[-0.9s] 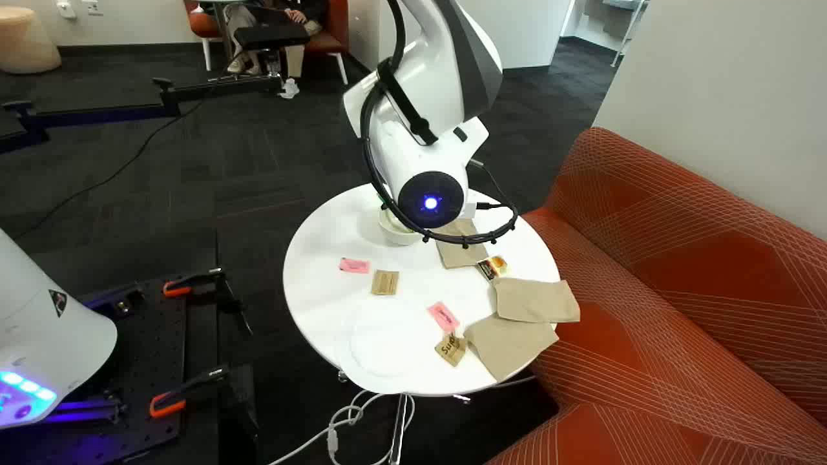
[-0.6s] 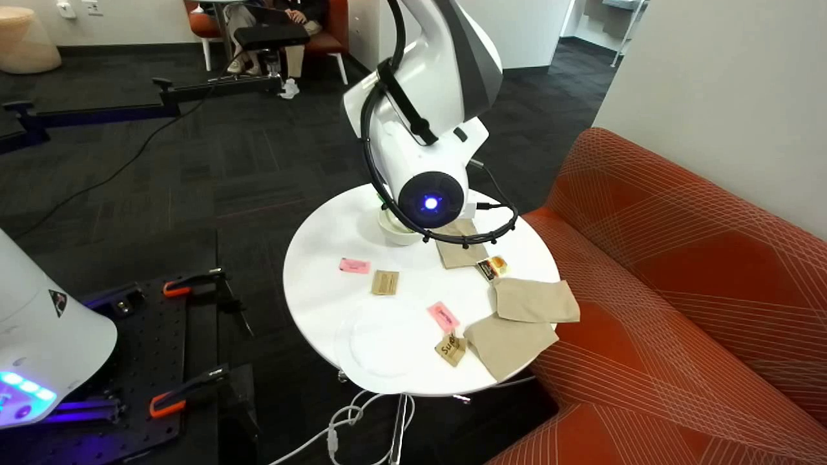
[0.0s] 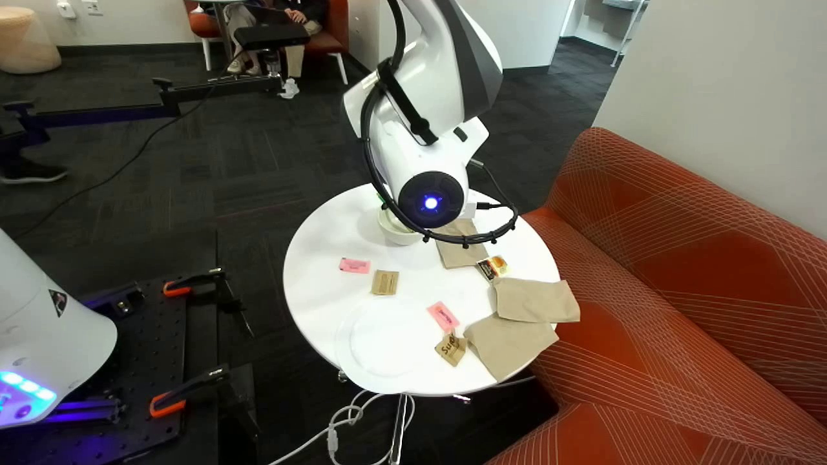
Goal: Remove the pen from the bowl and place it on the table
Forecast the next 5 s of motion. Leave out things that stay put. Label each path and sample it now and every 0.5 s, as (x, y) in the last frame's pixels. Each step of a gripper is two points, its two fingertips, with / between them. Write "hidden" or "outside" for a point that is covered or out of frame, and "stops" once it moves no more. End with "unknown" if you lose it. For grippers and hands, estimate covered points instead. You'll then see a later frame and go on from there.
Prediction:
green pen: (397, 213) (397, 213) (397, 213) (397, 213) (397, 213) (397, 213) (397, 213) (398, 214) (401, 214) (408, 213) (420, 212)
gripper: (451, 138)/(407, 139) (446, 140)/(402, 142) (437, 152)/(396, 159) (427, 179)/(390, 187) (425, 197)/(390, 207) (417, 202)/(389, 210) (411, 203)/(386, 210) (412, 208)/(391, 214) (411, 214)/(398, 218) (410, 217)/(407, 218) (423, 205)/(419, 206)

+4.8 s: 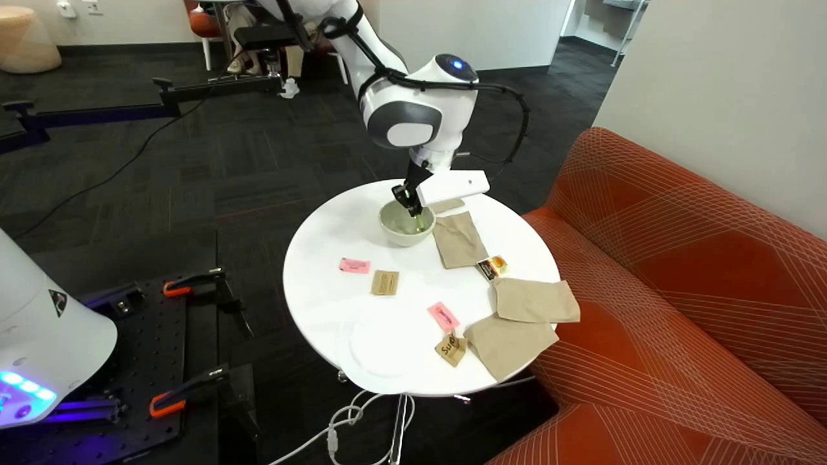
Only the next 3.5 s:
green pen: (415, 212) (429, 212) (440, 227) (452, 255) (466, 267) (469, 273) (463, 277) (459, 279)
gripper: (418, 212)/(414, 214) (431, 196)/(427, 197) (448, 224)/(443, 225) (455, 251)/(450, 252) (471, 265)/(466, 267) (468, 272)/(463, 274) (480, 269)/(460, 276) (499, 244)/(454, 257)

